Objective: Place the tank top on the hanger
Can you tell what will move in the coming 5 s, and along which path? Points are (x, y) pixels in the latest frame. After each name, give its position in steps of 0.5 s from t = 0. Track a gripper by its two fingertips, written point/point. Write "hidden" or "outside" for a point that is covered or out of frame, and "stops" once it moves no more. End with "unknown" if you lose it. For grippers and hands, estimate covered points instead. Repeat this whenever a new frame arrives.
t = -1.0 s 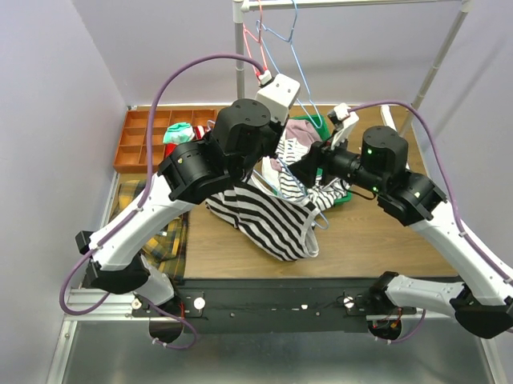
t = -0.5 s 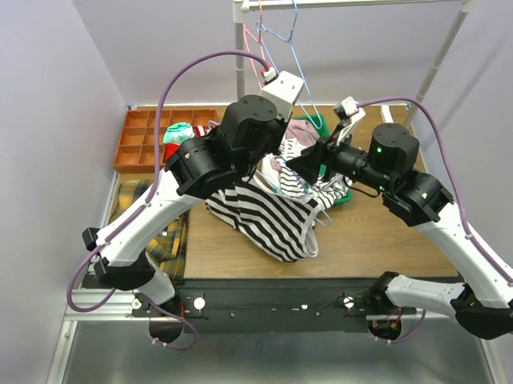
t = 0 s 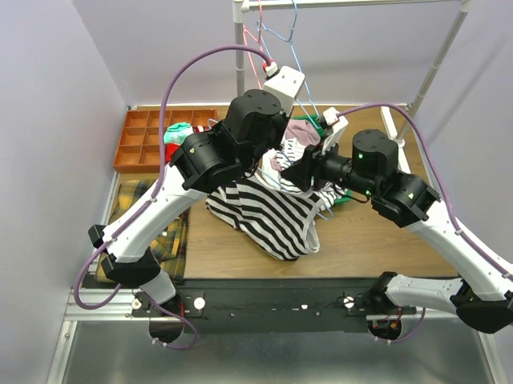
black and white striped tank top: (266, 212) (267, 212) (273, 214) (290, 214) (308, 211) (320, 180) (364, 146) (413, 119) (391, 165) (368, 185) (383, 161)
light blue wire hanger: (285, 171) (287, 171) (298, 177) (321, 180) (352, 180) (375, 135) (439, 83) (465, 64) (394, 110) (379, 121) (424, 89)
robot's left gripper: (278, 118)/(278, 118) (279, 119)/(279, 119) (266, 121)/(298, 137) (248, 111)/(283, 126) (249, 111)/(283, 127) (240, 110)/(275, 127) (238, 108)/(273, 124) (246, 108)/(281, 125) (252, 120)/(285, 138) (258, 149)/(286, 167) (255, 152)/(283, 171)
robot's right gripper: (281, 172)/(290, 166) (286, 172)/(286, 172) (297, 179)/(297, 179) (316, 191)/(316, 191) (352, 188)/(352, 188) (372, 147)/(372, 147) (428, 98)/(428, 98) (467, 65)/(467, 65) (387, 110)/(387, 110) (370, 123)/(370, 123) (419, 97)/(419, 97)

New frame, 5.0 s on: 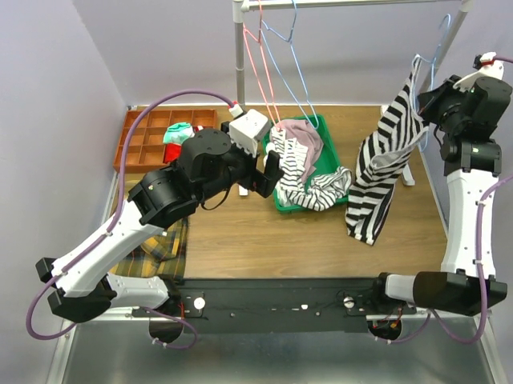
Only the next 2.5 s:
black and white striped tank top: (385, 158) (391, 114) (382, 122) stops
light blue wire hanger: (427, 86) (424, 52) (413, 58) (411, 58) stops
robot's left gripper: (255, 152)/(283, 171) (254, 157)/(282, 176) (253, 156)/(281, 176) (252, 158)/(279, 177) (249, 156)/(277, 174) (229, 179)/(258, 188)
robot's right gripper: (420, 96)/(420, 96) (426, 59)/(426, 59) (413, 65)/(413, 65) (408, 71)/(413, 73) (413, 69)/(439, 81) (301, 136)/(328, 138)

